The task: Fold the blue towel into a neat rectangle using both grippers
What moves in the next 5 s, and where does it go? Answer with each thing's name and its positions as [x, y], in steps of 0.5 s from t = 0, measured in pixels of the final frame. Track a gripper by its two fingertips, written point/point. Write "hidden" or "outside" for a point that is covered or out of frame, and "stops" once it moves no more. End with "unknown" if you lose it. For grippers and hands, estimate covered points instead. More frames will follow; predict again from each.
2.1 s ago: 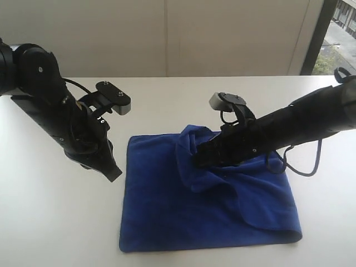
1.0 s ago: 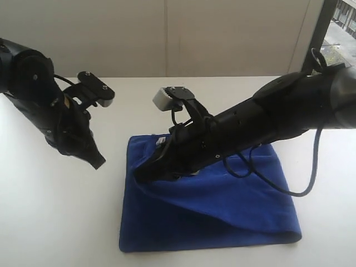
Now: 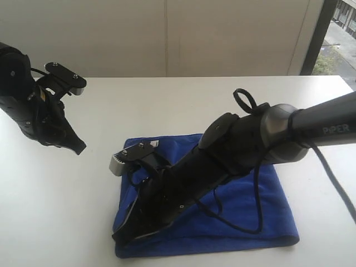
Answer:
robot's left gripper: [63, 141]/[65, 142] [63, 141]/[65, 142] [65, 143]/[67, 144] [148, 153]/[150, 154] [150, 166]/[151, 167] [154, 174]/[155, 174] [153, 181]/[154, 182] [153, 181]/[154, 181] stops
robot's right gripper: [115, 242]/[115, 241] [114, 248]/[117, 246] [102, 202]/[122, 183] [244, 222]/[253, 201] [241, 234]/[248, 212] [245, 242]/[247, 218] [274, 249]/[273, 228] [285, 240]/[283, 221] [291, 237]/[291, 236] [308, 245]/[308, 244] [300, 262]/[300, 228]

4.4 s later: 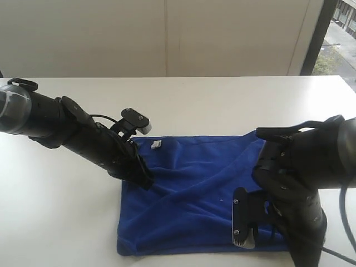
blue towel: [206, 196] [206, 198] [206, 200] [206, 202] [206, 203] [206, 203] [206, 203] [206, 198] [206, 199] [206, 200] [207, 205]
robot's right gripper: [307, 244]/[307, 243] outside/[304, 235] [205, 216]/[205, 216] [188, 231]/[188, 231] [187, 226]/[188, 226] [196, 250]/[196, 250] [196, 264]/[198, 252] [194, 244]/[194, 244] [200, 245]/[200, 245] [189, 233]/[189, 233] [196, 257]/[196, 257]

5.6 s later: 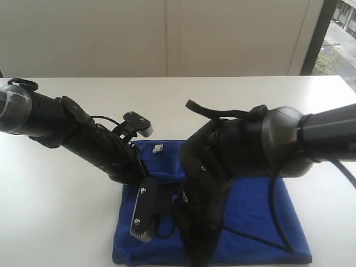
robot's left gripper: [155, 185]/[156, 185] [155, 185]/[156, 186] [143, 133]/[144, 133] [146, 137]/[157, 134] [146, 144]/[157, 142] [154, 137]/[164, 135] [159, 145]/[168, 146] [156, 145]/[166, 146] [159, 146]/[160, 146] [156, 140]/[156, 141] [151, 136]/[152, 136]
robot's right gripper: [193, 250]/[193, 249] [190, 254]/[190, 254] [202, 215]/[202, 214] [219, 226]/[219, 226] [216, 234]/[216, 234] [217, 239]/[217, 239] stops

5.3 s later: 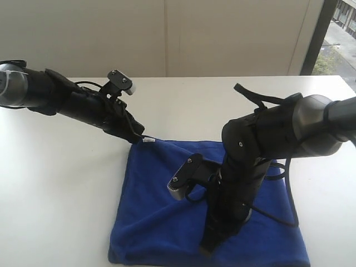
blue towel: [206, 207] [205, 207] [205, 207] [205, 207] [205, 207] [201, 209] [197, 210] stops
robot's left gripper: [147, 131]/[148, 132] [142, 132]/[143, 132] [141, 137]/[142, 138] [136, 131]/[147, 138] [156, 131]/[157, 132] [156, 238]/[157, 240] [139, 249]/[140, 251] [120, 264]/[121, 265] [103, 262]/[104, 264] [105, 248]/[106, 250] [148, 210]/[149, 212]
robot's right gripper: [217, 240]/[217, 239] [218, 241]/[218, 241] [218, 241]/[218, 241] [218, 241]/[218, 241] [243, 147]/[243, 147] [218, 203]/[218, 203] [220, 220]/[220, 220] [221, 224]/[221, 224] [221, 224]/[221, 224] [222, 219]/[222, 219] [219, 138]/[219, 138]

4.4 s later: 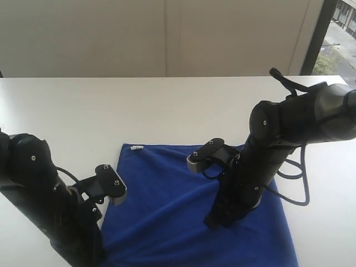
robot's left gripper: [102, 259]/[103, 261] [131, 204]/[132, 206] [180, 236]/[181, 238] [183, 245]/[184, 247] [185, 248]/[186, 250] [185, 250]/[187, 252] [186, 249]/[188, 250] [161, 167]/[162, 167] [166, 189]/[167, 190] [162, 184]/[163, 185] [165, 176]/[167, 177]
robot's right gripper: [221, 224]/[221, 224] [221, 149]/[221, 148] [209, 145]/[210, 145] [199, 155]/[199, 155] [196, 149]/[196, 149] [197, 142]/[197, 142] [213, 150]/[213, 150] [215, 178]/[215, 178] [170, 235]/[170, 235] [171, 241]/[171, 241] [171, 228]/[171, 228]

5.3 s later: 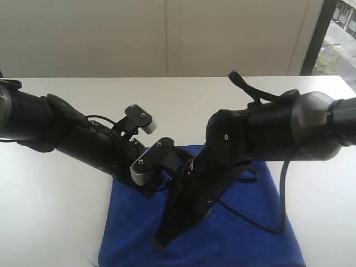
blue towel: [197, 210] [187, 198] [178, 186] [170, 177] [169, 183] [168, 188] [167, 192] stops
robot's left gripper: [165, 180]/[166, 181] [148, 177]/[149, 178] [142, 140]/[143, 141] [149, 126]/[150, 127] [125, 135]/[126, 136] [109, 154]/[111, 155] [101, 194]/[102, 194] [99, 192]/[101, 193] [111, 191]/[112, 192] [108, 148]/[110, 149] [109, 147]/[110, 148]
robot's right gripper: [168, 227]/[168, 227] [223, 195]/[223, 195] [241, 215]/[241, 215] [223, 226]/[223, 226] [220, 255]/[220, 255] [153, 249]/[153, 249] [238, 177]/[238, 177] [247, 202]/[247, 202] [246, 182]/[246, 182] [264, 196]/[265, 196] [264, 205]/[264, 205]

